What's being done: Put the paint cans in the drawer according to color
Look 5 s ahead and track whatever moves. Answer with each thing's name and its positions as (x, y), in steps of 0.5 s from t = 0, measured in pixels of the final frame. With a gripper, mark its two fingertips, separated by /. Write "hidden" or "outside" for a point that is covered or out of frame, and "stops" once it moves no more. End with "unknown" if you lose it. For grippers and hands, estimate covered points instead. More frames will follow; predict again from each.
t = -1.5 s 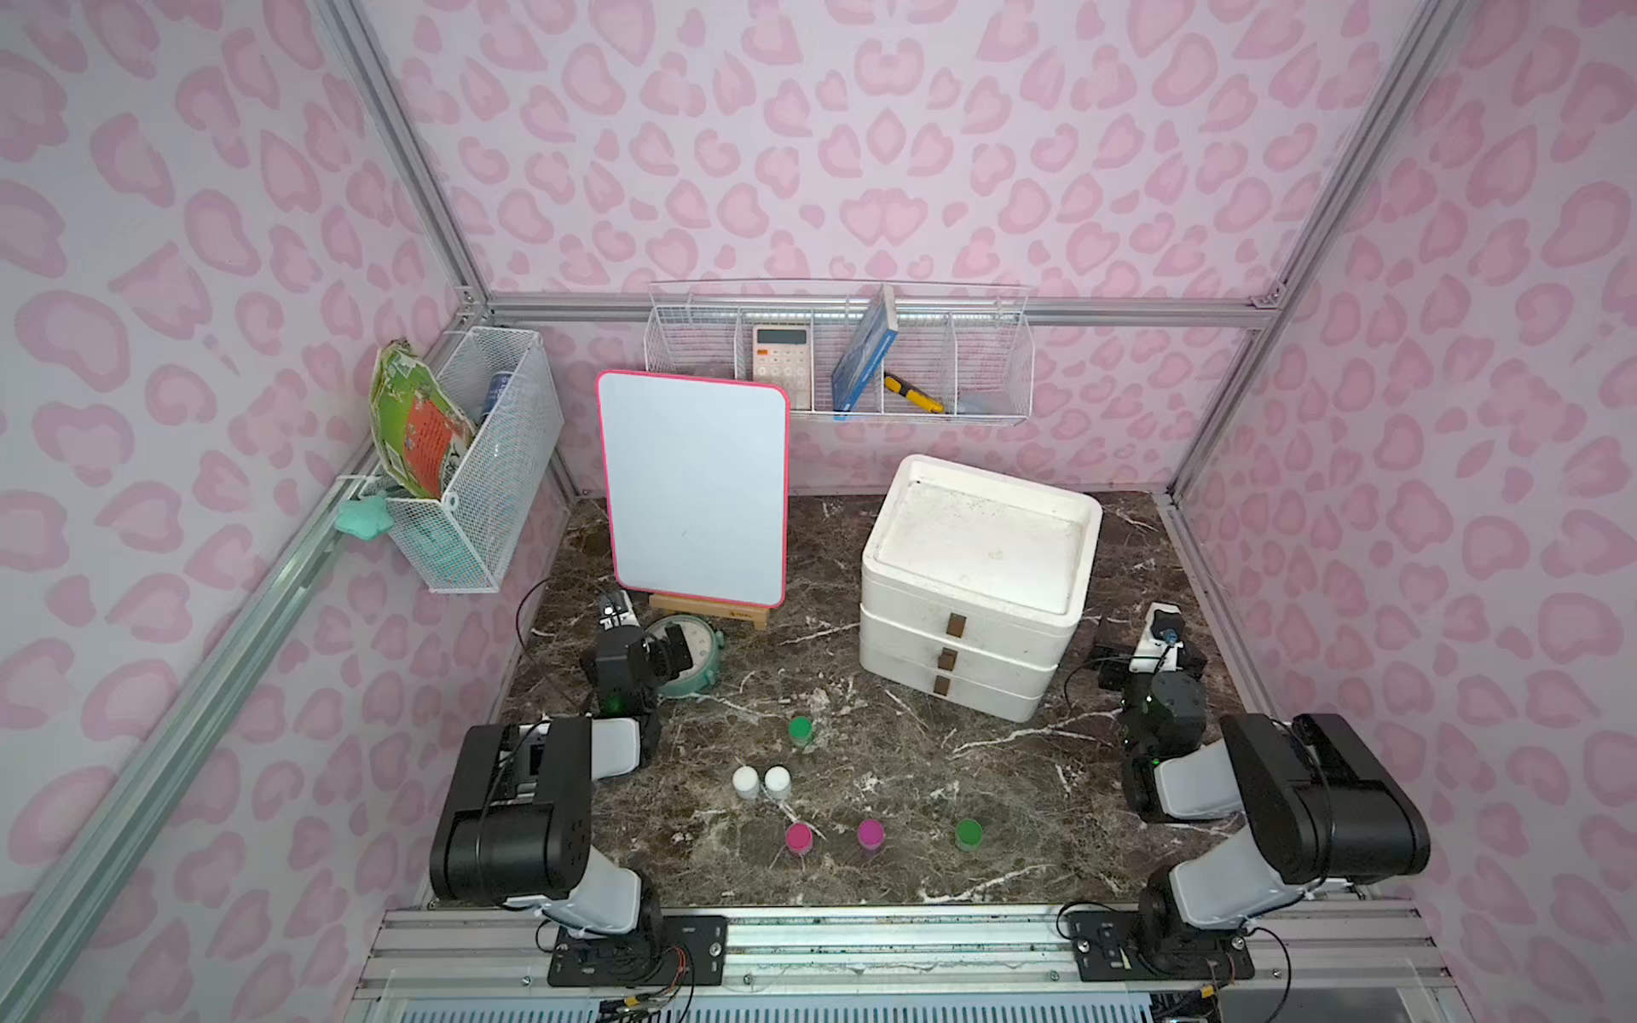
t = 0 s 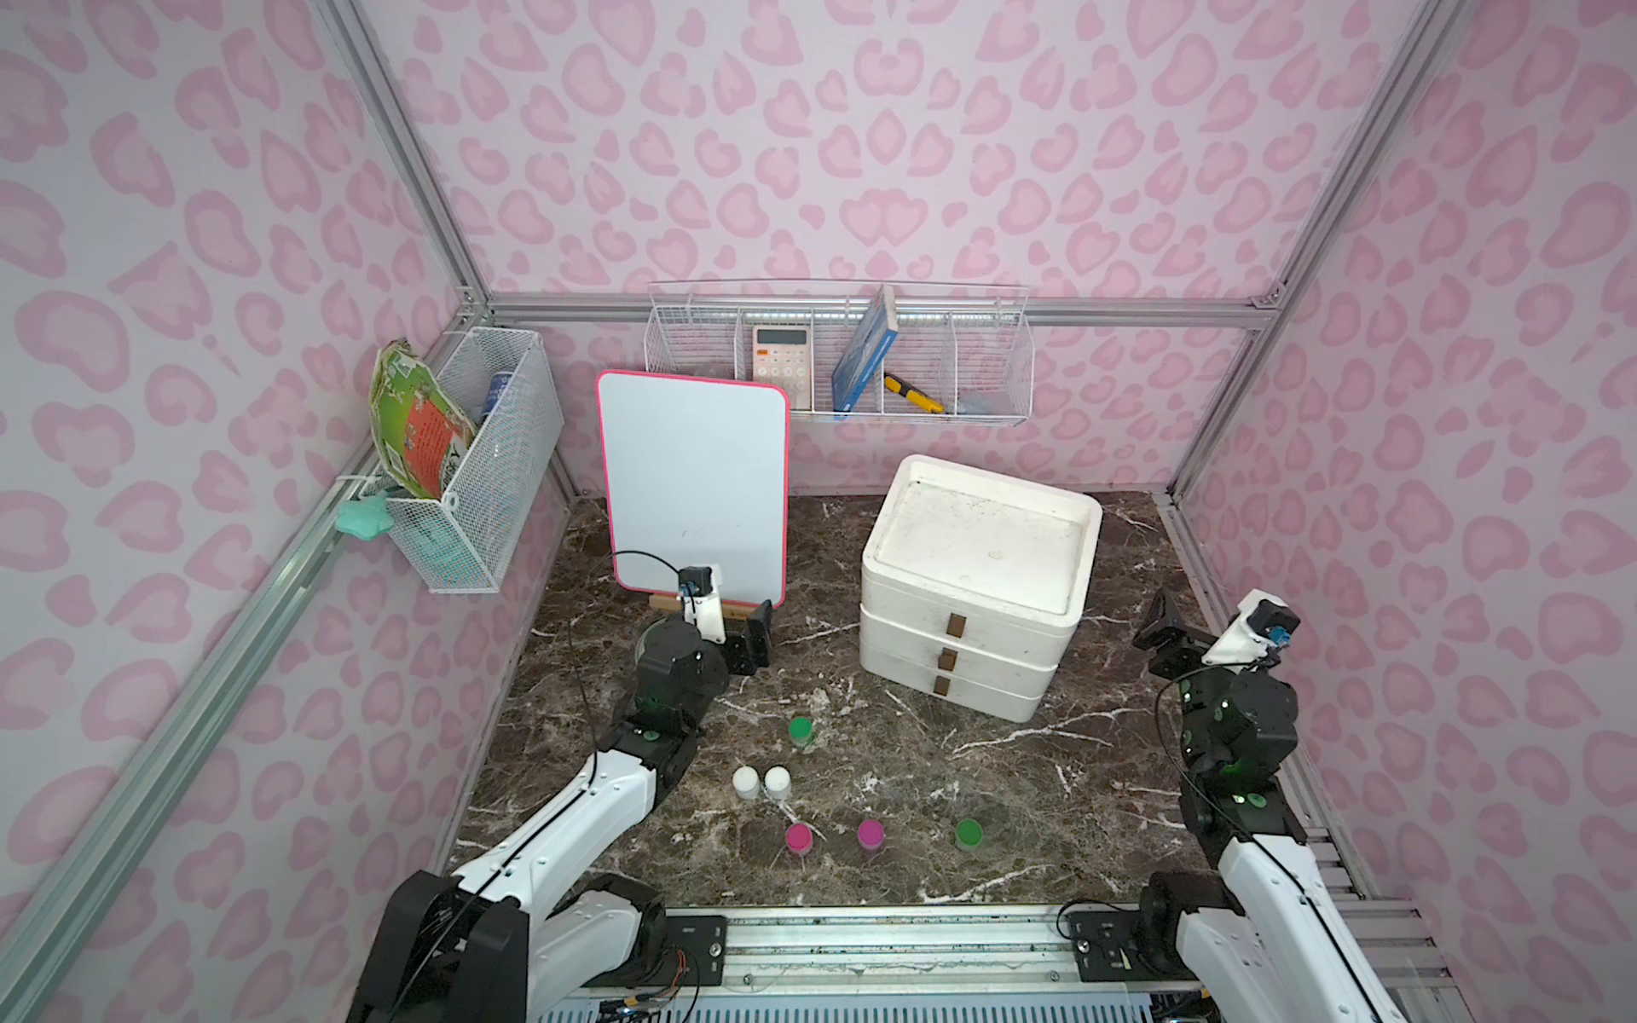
white drawer with brown tab: (952, 678) (947, 674) (942, 670) (939, 668) (939, 668) (939, 668) (938, 668) (934, 672) (926, 683) stops
robot's left gripper: (712, 598)/(765, 602) (850, 663)/(894, 689) (886, 638)/(918, 655) (876, 612)/(911, 627) (900, 653)/(940, 680) (904, 655)/(940, 676) (910, 658)/(932, 670) (919, 671)/(920, 673) (907, 699)/(909, 700) (901, 709)/(903, 711) (896, 709)/(912, 719)
robot's right gripper: (1161, 590)/(1229, 615) (1137, 604)/(1195, 630) (1133, 606)/(1189, 631) (1127, 608)/(1181, 632) (1122, 612)/(1175, 636) (1123, 609)/(1175, 634) (1125, 608)/(1177, 633) (1129, 610)/(1181, 635) (1130, 611)/(1182, 636) (1132, 609)/(1183, 634) (1148, 583)/(1200, 605)

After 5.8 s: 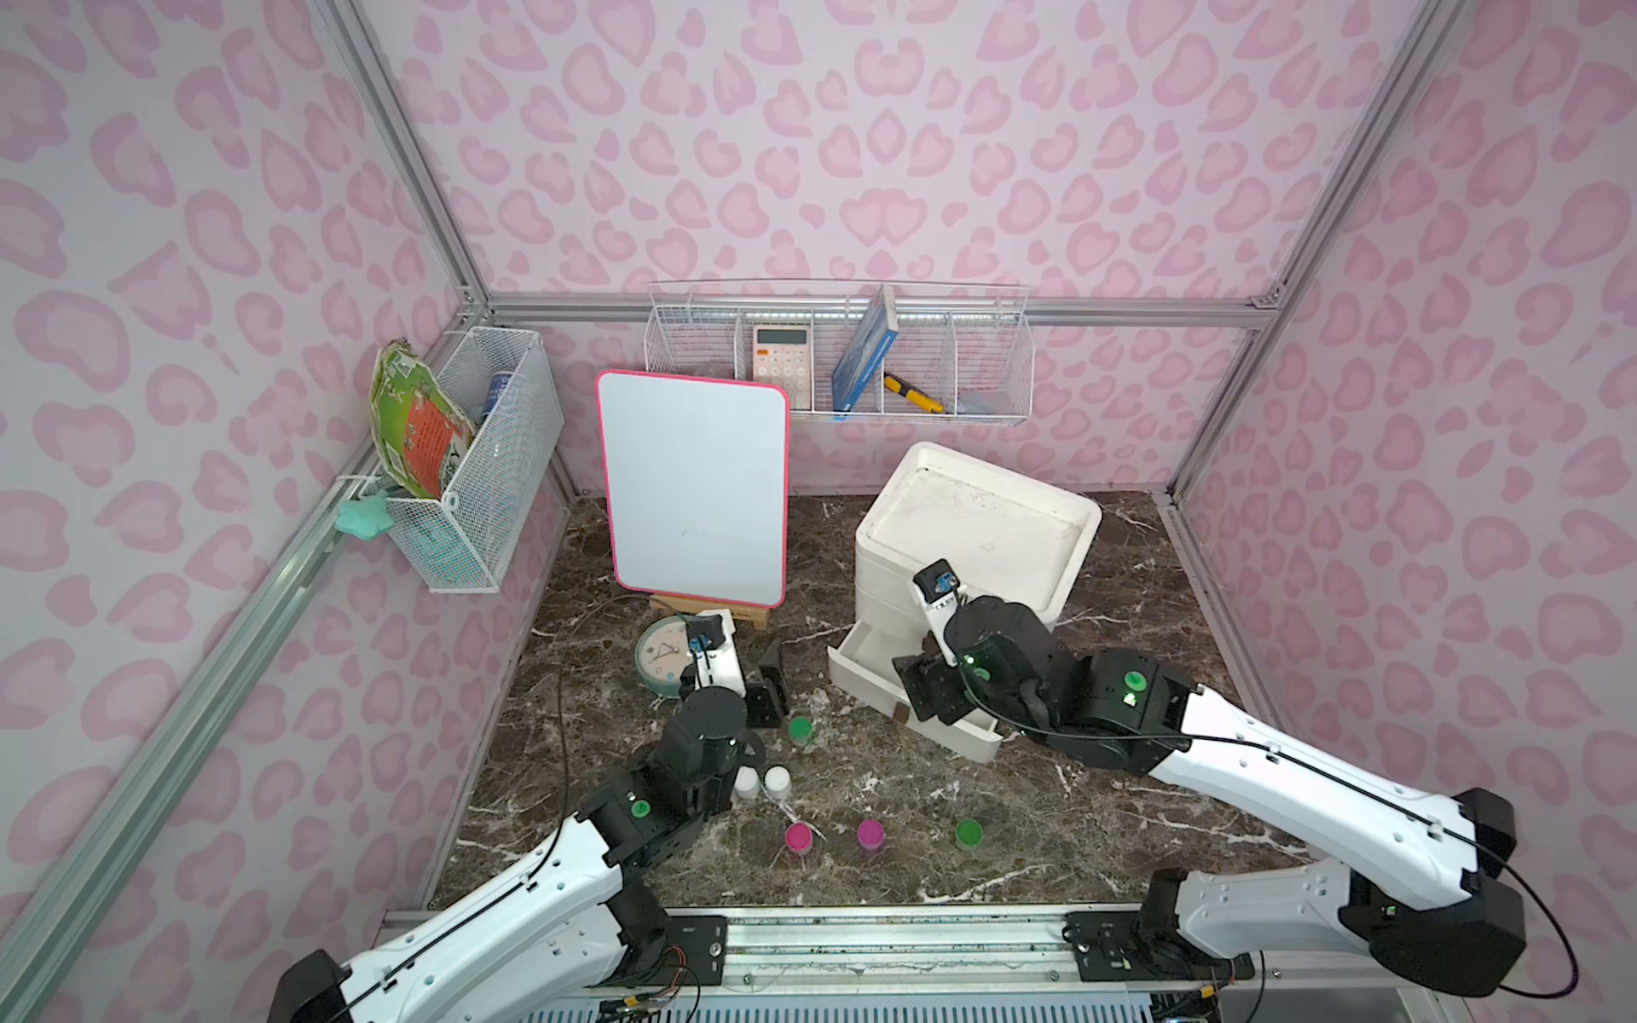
robot's left gripper: (731, 644)/(779, 641) (631, 672)/(674, 650) (638, 685)/(672, 658) (640, 686)/(672, 660) (640, 683)/(673, 658) (730, 685)/(762, 681) (848, 702)/(883, 718) (877, 699)/(911, 715) (888, 698)/(912, 710) (900, 708)/(900, 708) (889, 727)/(890, 728)
robot's right gripper: (897, 662)/(954, 627) (802, 733)/(851, 700) (770, 738)/(808, 713) (780, 738)/(810, 718) (785, 731)/(800, 721) (835, 668)/(854, 659) (904, 639)/(925, 632) (910, 643)/(931, 636) (909, 645)/(929, 638) (904, 644)/(926, 637) (894, 653)/(915, 646)

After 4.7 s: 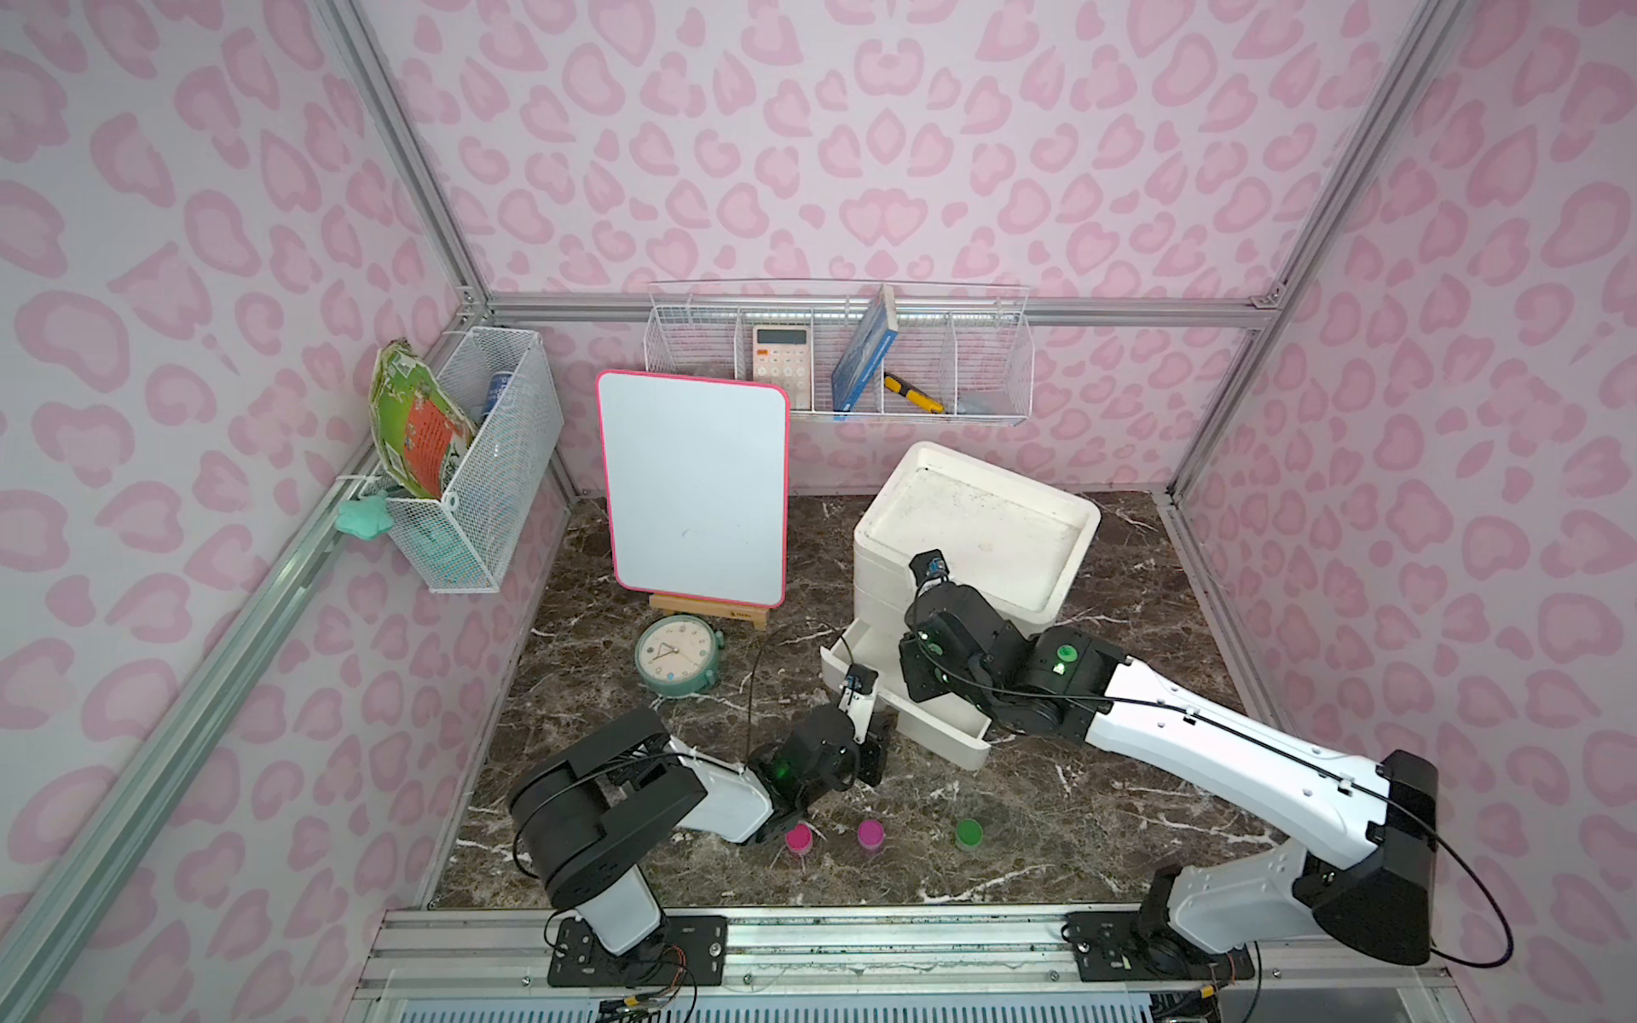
robot's left gripper: (892, 714)/(894, 715) (886, 732)/(887, 733) (866, 730)/(891, 746) (820, 700)/(853, 721) (755, 702)/(799, 717) (761, 701)/(805, 716) (774, 686)/(816, 693) (769, 683)/(809, 685) (765, 684)/(806, 685) (764, 682)/(805, 684) (755, 692)/(795, 692)
robot's right gripper: (904, 644)/(925, 638) (890, 667)/(910, 659) (884, 684)/(902, 676) (873, 685)/(891, 678) (871, 685)/(892, 676) (847, 679)/(884, 661) (889, 823)/(934, 797) (956, 851)/(1010, 844) (948, 832)/(978, 828) (926, 832)/(950, 825) (914, 714)/(937, 709)

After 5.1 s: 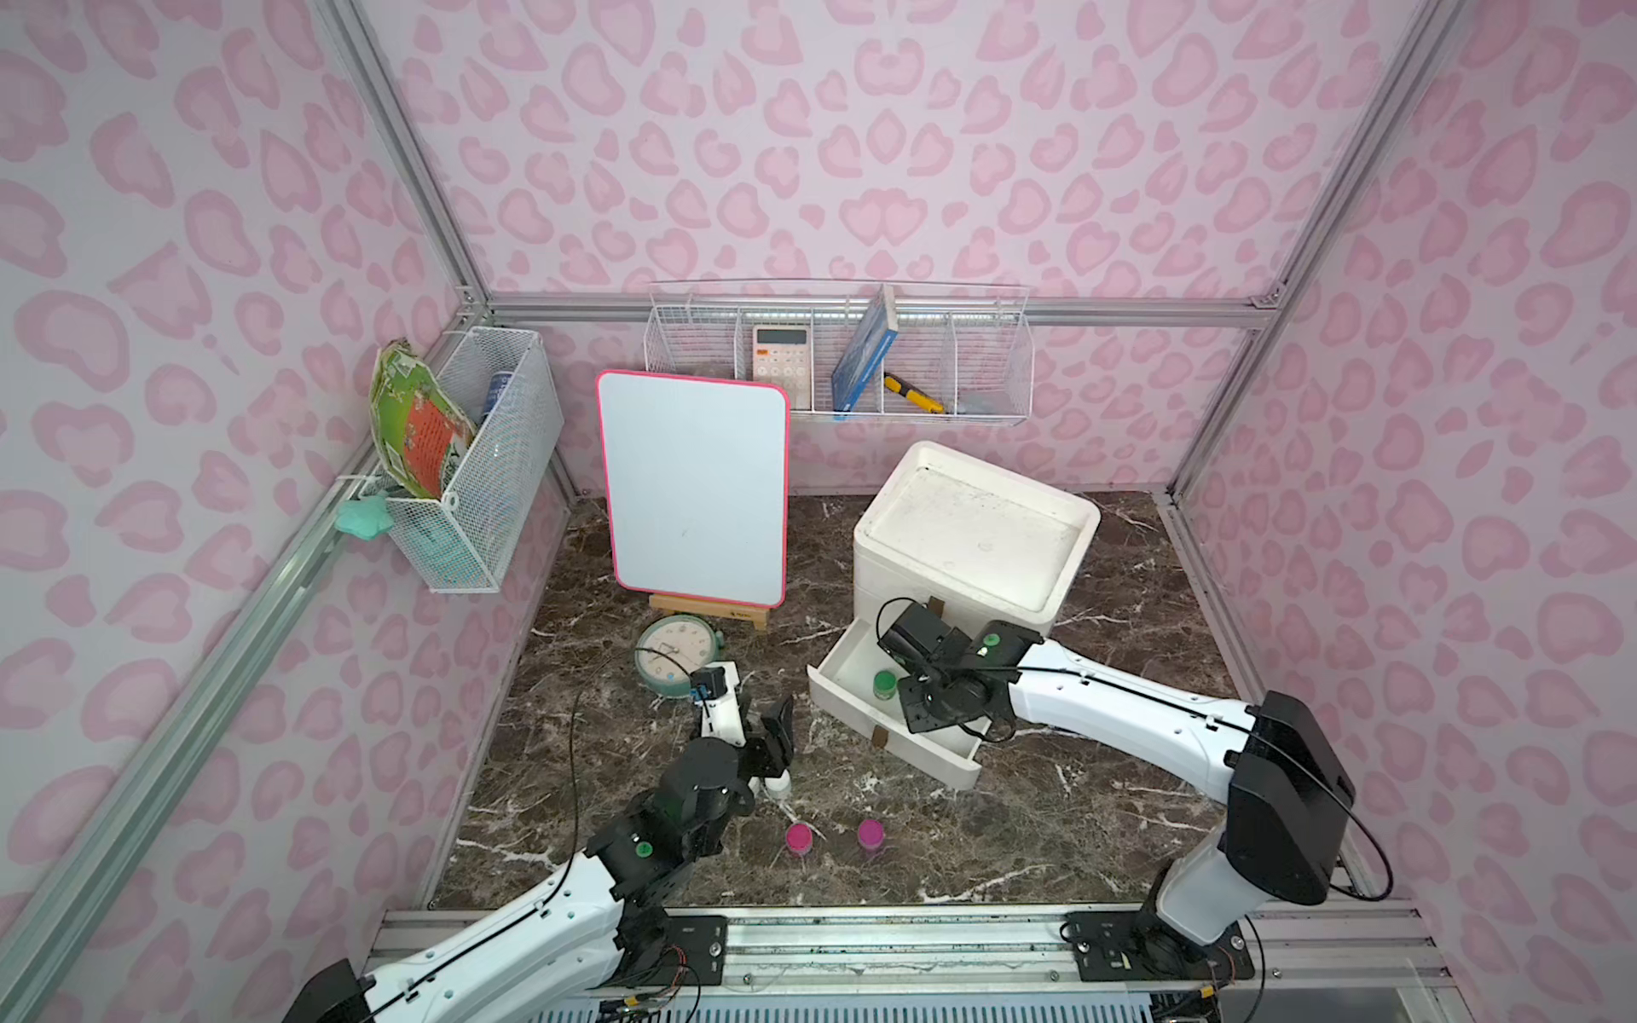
white drawer with brown tab: (908, 706) (908, 706) (908, 706) (908, 706) (913, 699) (924, 686) (934, 674) stops
green paint can: hidden hidden hidden (929, 714) (937, 703) (948, 685) hidden hidden hidden hidden hidden
robot's left gripper: (752, 694)/(791, 695) (750, 699)/(790, 699) (759, 703)/(798, 705) (833, 738)/(865, 755) (871, 717)/(905, 733) (893, 690)/(924, 704) (906, 663)/(935, 675) (913, 661)/(944, 674) (896, 665)/(929, 680) (909, 638)/(939, 652) (918, 635)/(935, 643)
robot's right gripper: (915, 709)/(938, 703) (916, 713)/(938, 707) (902, 703)/(937, 691) (909, 681)/(943, 668) (967, 653)/(1005, 649) stops

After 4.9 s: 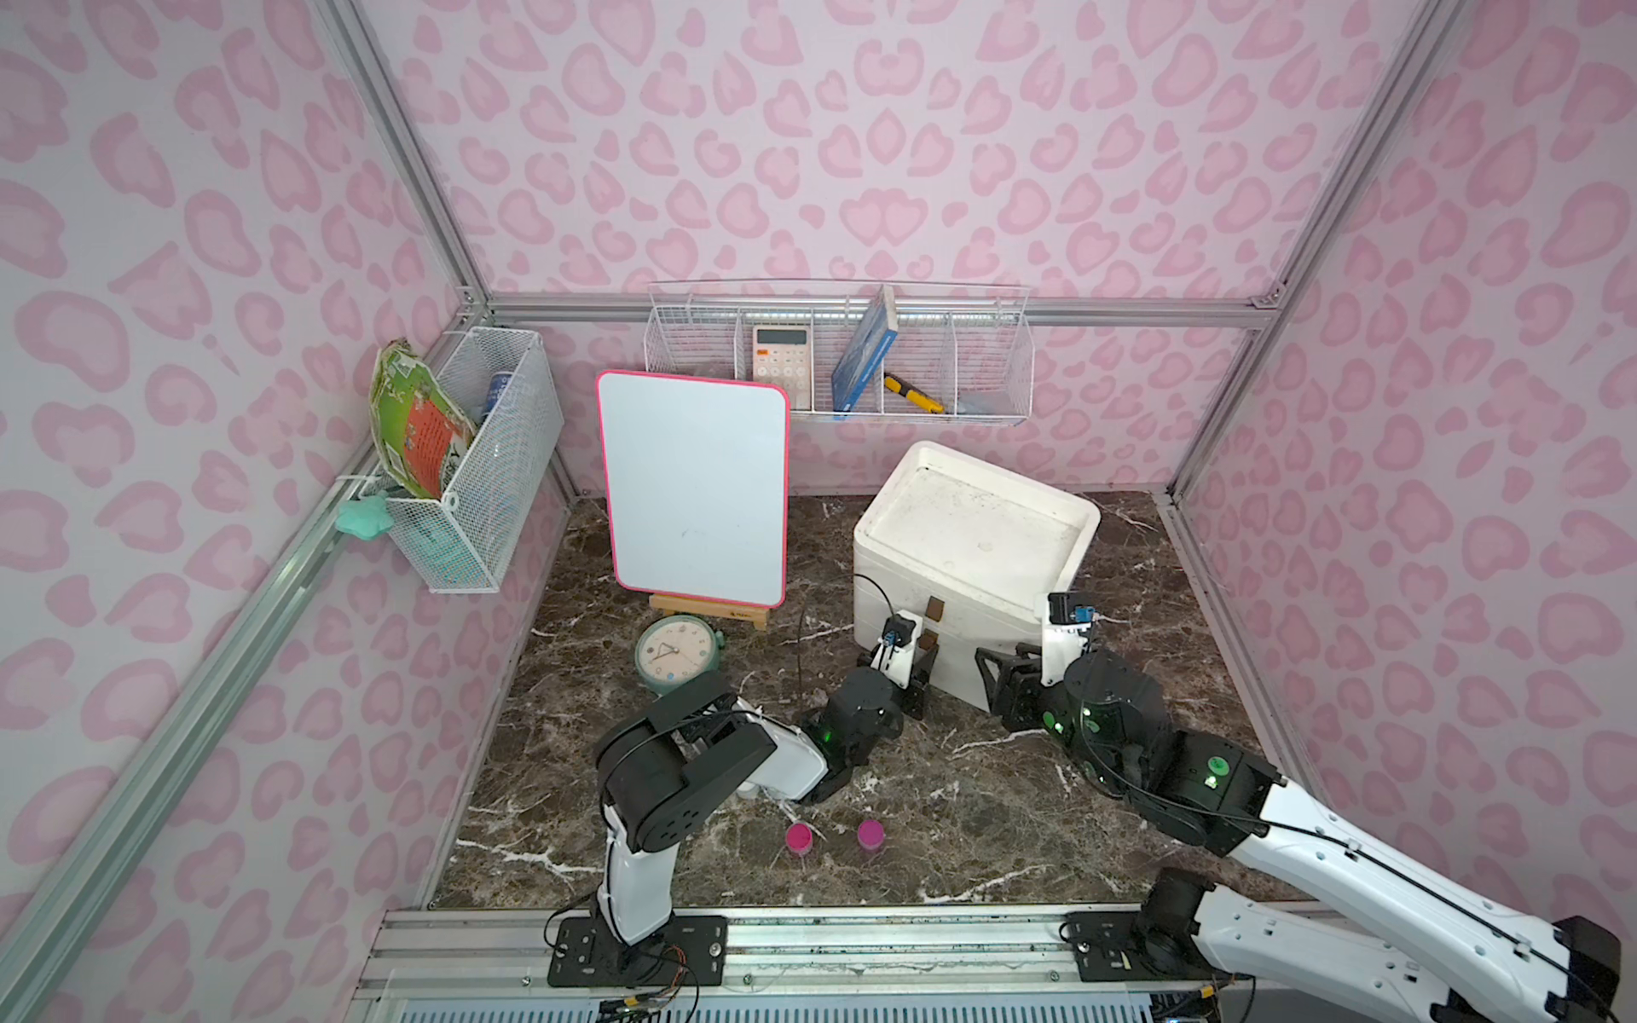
white drawer with brown tab: (941, 639) (941, 639) (936, 647) (931, 653) (927, 659) (923, 665) stops
robot's left gripper: (914, 633)/(936, 643) (926, 643)/(927, 643) (913, 656)/(915, 657) (902, 671)/(904, 672) (899, 685)/(901, 686) (896, 691)/(898, 692) (884, 702)/(886, 703) (875, 711)/(877, 713) (836, 682)/(897, 717) (666, 656)/(733, 642) (591, 728)/(643, 679)
robot's right gripper: (978, 652)/(1015, 648) (977, 654)/(1014, 650) (977, 654)/(1014, 650) (973, 653)/(1011, 649) (968, 647)/(1006, 641) (964, 645)/(1002, 639) (963, 646)/(1000, 640) (961, 648)/(999, 641) (955, 638)/(993, 629) (829, 712)/(863, 674) (760, 787)/(785, 744)

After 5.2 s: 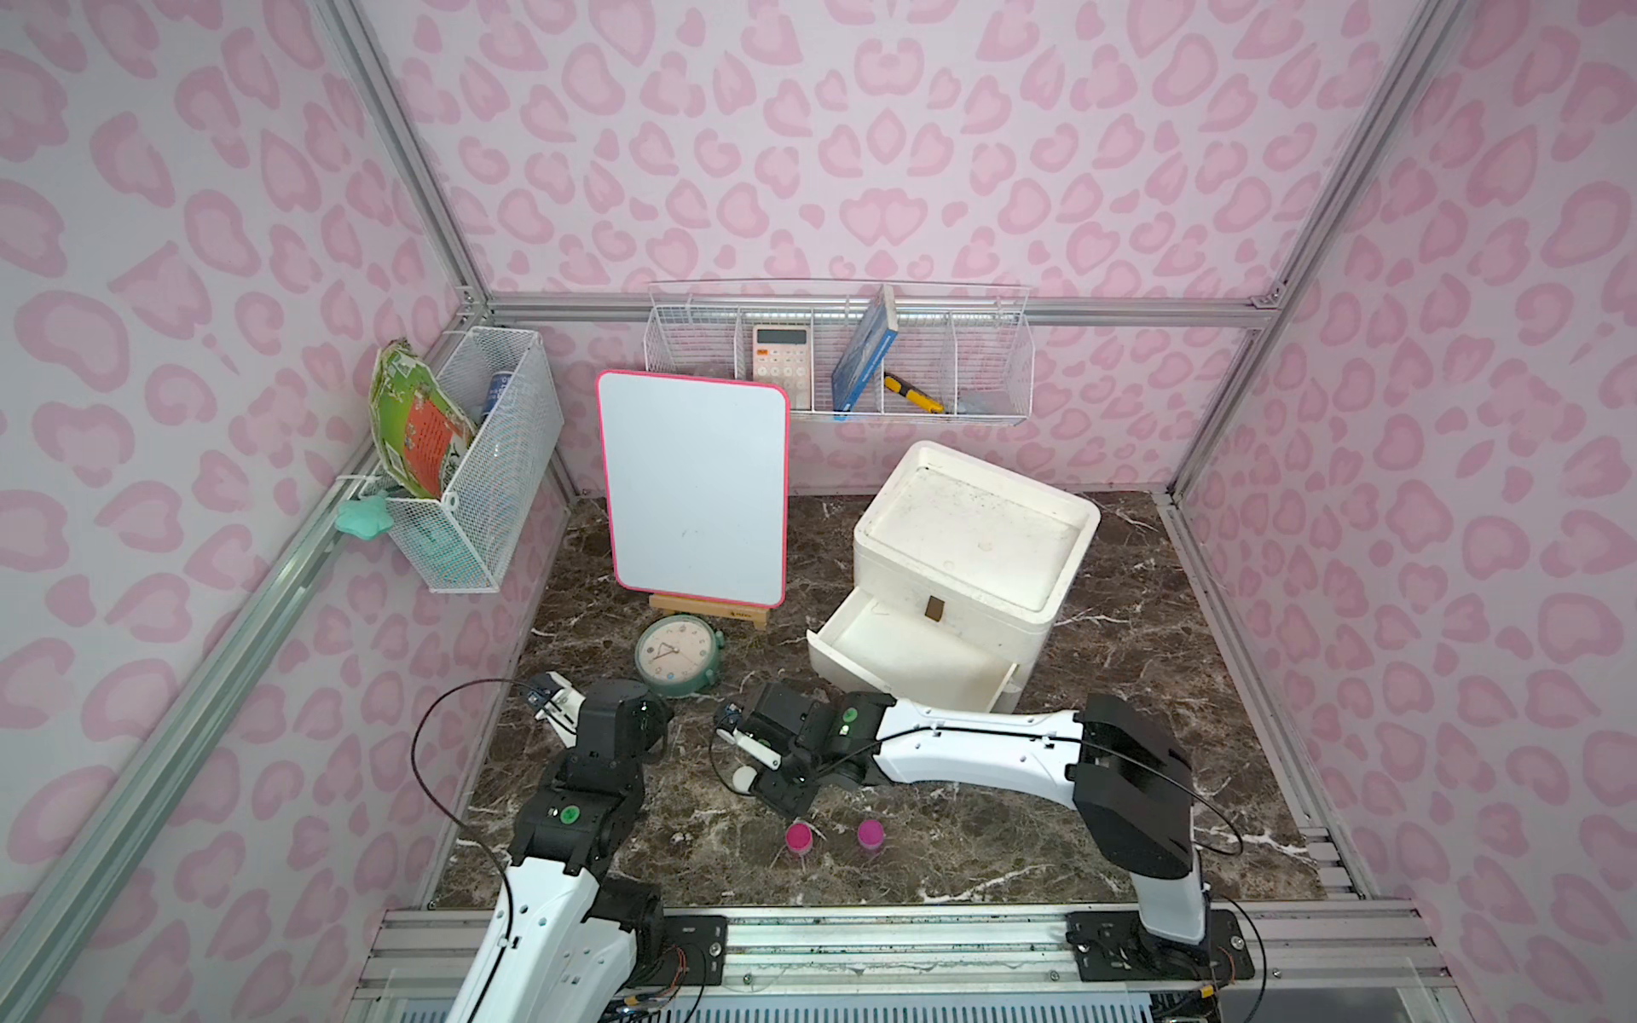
robot's left gripper: (588, 739)/(638, 688) (589, 744)/(635, 693) (593, 742)/(637, 694) (591, 735)/(635, 690) (631, 692)/(676, 663) (651, 684)/(695, 659) (661, 698)/(706, 675) (688, 753)/(738, 734) (724, 782)/(768, 764) (738, 776)/(767, 765) (742, 781)/(765, 774)
robot's right gripper: (762, 796)/(785, 754) (767, 797)/(786, 766) (768, 789)/(784, 765) (766, 781)/(779, 761) (832, 635)/(851, 622) (864, 636)/(883, 625) (861, 644)/(890, 627) (840, 642)/(872, 617) (864, 628)/(899, 608) stops

